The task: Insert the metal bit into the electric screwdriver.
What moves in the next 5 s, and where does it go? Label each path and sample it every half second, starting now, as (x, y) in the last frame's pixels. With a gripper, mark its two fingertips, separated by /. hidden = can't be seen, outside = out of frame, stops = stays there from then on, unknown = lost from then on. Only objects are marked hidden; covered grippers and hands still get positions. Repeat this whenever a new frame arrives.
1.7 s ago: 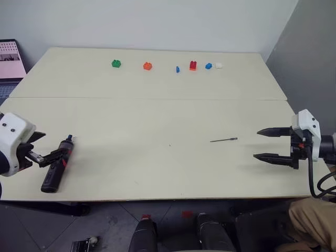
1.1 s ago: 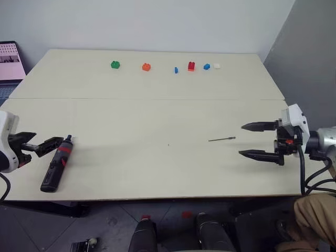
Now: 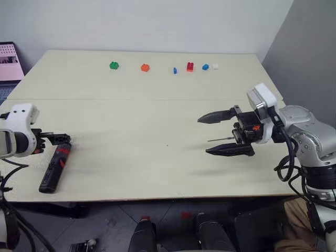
black and red electric screwdriver: (57, 165) (57, 165) (57, 165) (57, 165) (58, 165) (79, 148) (100, 132) (126, 120) (152, 110) (162, 109) (156, 115)
left gripper: (54, 133)/(71, 138) (58, 132)/(72, 141) (60, 135)/(77, 144) (62, 137)/(79, 146) (62, 141)/(75, 148) (85, 125)/(97, 132) (108, 110)/(118, 116) (132, 99)/(141, 105) (154, 91)/(164, 96) (161, 91)/(173, 96) (152, 100)/(163, 104)
right gripper: (197, 121)/(205, 151) (191, 124)/(202, 155) (188, 128)/(199, 160) (186, 130)/(197, 163) (185, 132)/(197, 165) (188, 134)/(198, 168) (190, 137)/(200, 171) (192, 136)/(200, 170) (193, 122)/(196, 155) (194, 111)/(193, 142) (194, 114)/(194, 145)

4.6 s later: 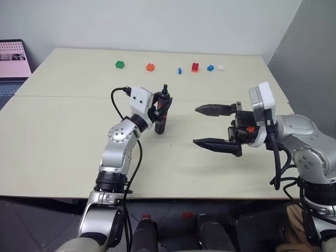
black and red electric screwdriver: (163, 111) (154, 116) (164, 114) (178, 119) (178, 120) (178, 121) (178, 119) (181, 117) (183, 119) (185, 121) (190, 124)
thin metal bit: (224, 140) (224, 140) (224, 140) (224, 140) (224, 140) (224, 140) (222, 137) (214, 118) (207, 79) (202, 72) (198, 72)
left gripper: (161, 93)/(173, 98) (149, 101)/(161, 106) (160, 98)/(172, 102) (176, 103)/(188, 109) (176, 106)/(188, 111) (176, 106)/(188, 112) (175, 105)/(187, 110) (178, 101)/(190, 107) (181, 104)/(193, 109) (183, 105)/(195, 112) (190, 108)/(200, 116)
right gripper: (195, 110)/(193, 141) (194, 114)/(194, 146) (215, 119)/(214, 143) (220, 127)/(226, 148) (221, 132)/(228, 151) (222, 135)/(226, 145) (223, 135)/(223, 138) (212, 117)/(211, 119) (206, 83)/(205, 85) (200, 76)/(198, 79) (197, 77)/(195, 79)

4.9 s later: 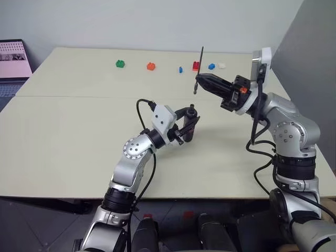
thin metal bit: (199, 70) (195, 77) (195, 81) (196, 81) (196, 82) (196, 84) (196, 84) (196, 85) (196, 87) (196, 86) (196, 84)
right gripper: (197, 76)/(196, 78) (194, 81)/(192, 84) (194, 85)/(192, 88) (195, 85)/(193, 87) (195, 86)/(193, 89) (195, 88)/(193, 91) (195, 87)/(193, 90) (195, 89)/(193, 92) (195, 90)/(193, 93) (195, 89)/(193, 92) (195, 87)/(193, 90)

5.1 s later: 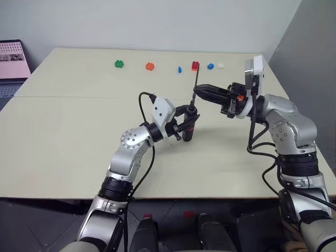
black and red electric screwdriver: (190, 122) (190, 122) (190, 122) (190, 122) (190, 123) (190, 123) (190, 123) (190, 123) (190, 123) (187, 121) (182, 120)
thin metal bit: (196, 84) (197, 81) (195, 82) (195, 85) (195, 84) (196, 84) (195, 89) (195, 90) (195, 89) (201, 97) (210, 110)
left gripper: (190, 106)/(200, 114) (190, 106)/(200, 114) (190, 106)/(200, 114) (190, 106)/(200, 114) (190, 106)/(200, 115) (190, 107)/(200, 115) (190, 107)/(201, 115) (190, 107)/(201, 115) (190, 107)/(201, 115) (190, 108)/(198, 117) (190, 113)/(193, 122)
right gripper: (195, 87)/(193, 90) (196, 85)/(194, 88) (195, 86)/(193, 89) (194, 88)/(192, 91) (194, 88)/(192, 92) (195, 89)/(193, 92) (194, 93)/(192, 97) (194, 96)/(191, 103) (196, 91)/(189, 107) (212, 96)/(206, 116) (232, 105)/(225, 130)

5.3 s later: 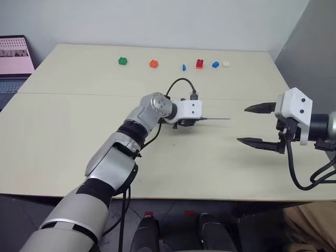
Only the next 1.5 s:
thin metal bit: (216, 119) (215, 127) (213, 129) (212, 129)
left gripper: (190, 116)/(190, 125) (192, 116)/(196, 130) (173, 108)/(180, 127) (133, 96)/(144, 116)
right gripper: (244, 110)/(237, 139) (248, 109)/(240, 136) (251, 106)/(242, 132) (254, 100)/(243, 124)

